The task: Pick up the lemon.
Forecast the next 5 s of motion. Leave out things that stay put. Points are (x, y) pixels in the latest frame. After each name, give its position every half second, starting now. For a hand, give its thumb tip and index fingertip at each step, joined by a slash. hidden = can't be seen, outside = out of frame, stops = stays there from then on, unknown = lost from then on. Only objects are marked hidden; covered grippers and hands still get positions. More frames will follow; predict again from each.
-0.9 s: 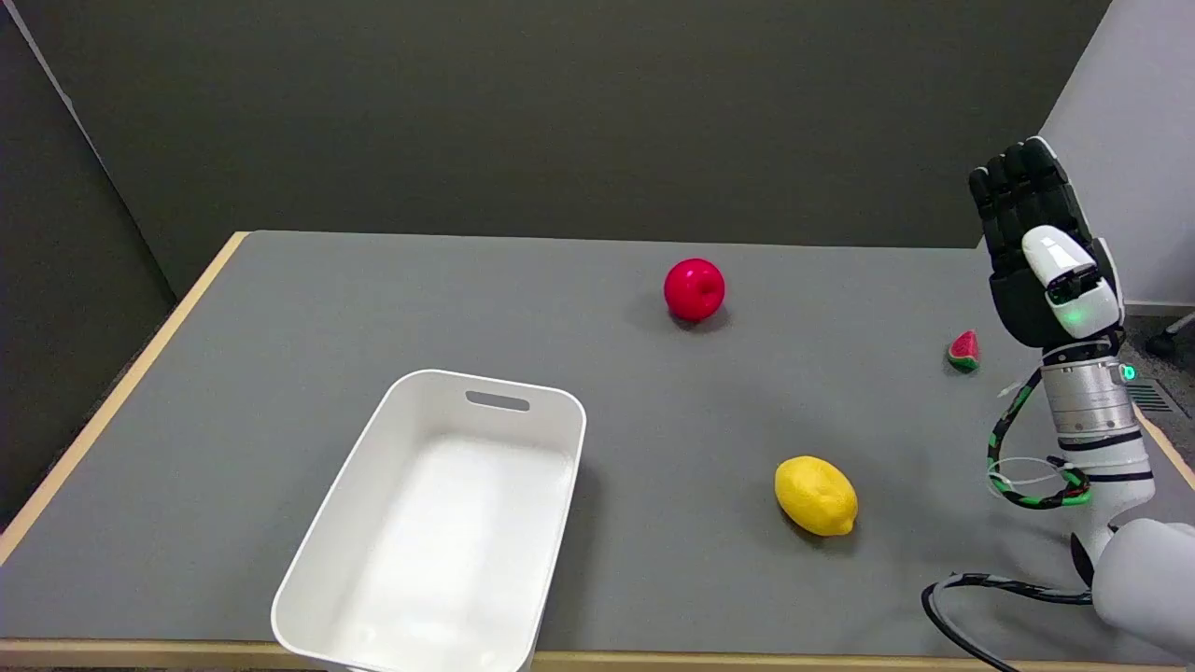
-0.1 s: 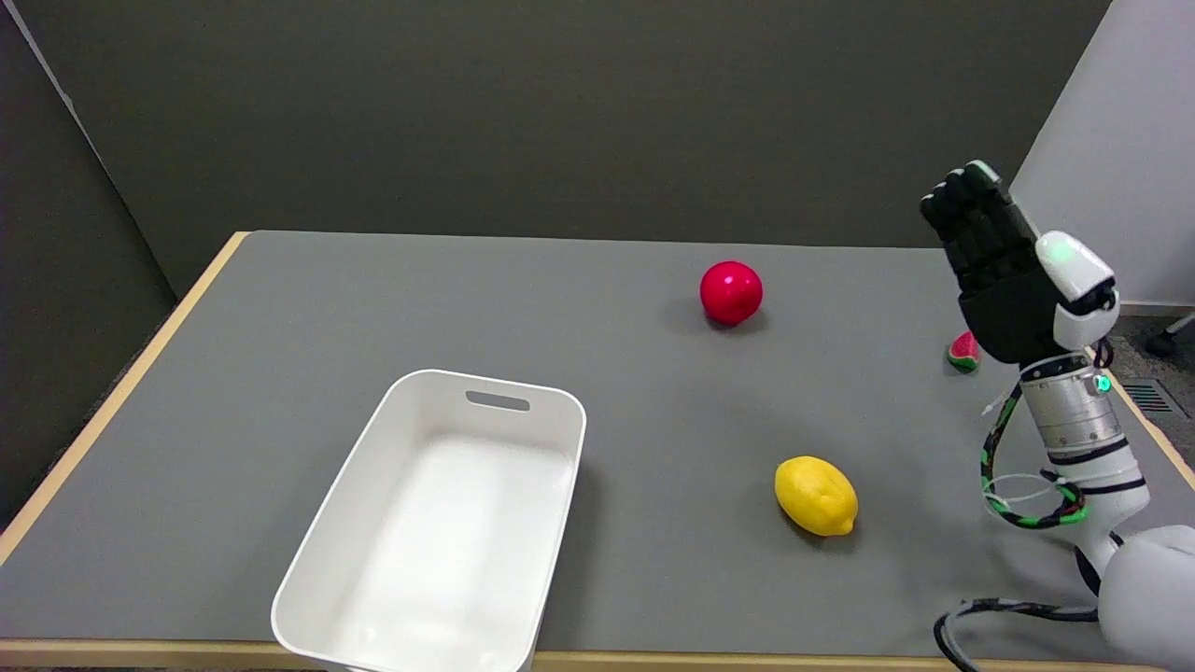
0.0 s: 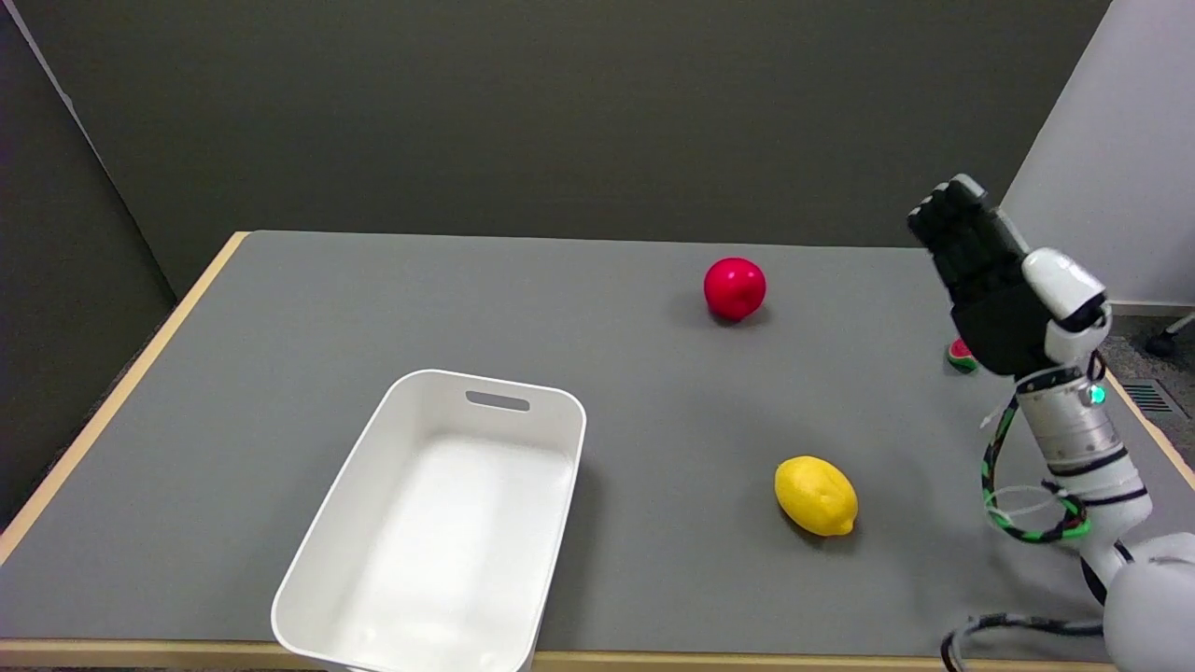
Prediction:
red apple: (734, 287) (766, 284) (738, 286) stops
five-fingered robot hand: (1033, 258)/(962, 177) (932, 394)/(872, 306) (906, 444)/(872, 353) (865, 465)/(841, 380) (829, 497)/(816, 405) (809, 526)/(799, 426) (790, 539)/(780, 439) (785, 527)/(775, 429) (783, 521)/(775, 431) (786, 526)/(783, 447) (788, 530)/(790, 461)

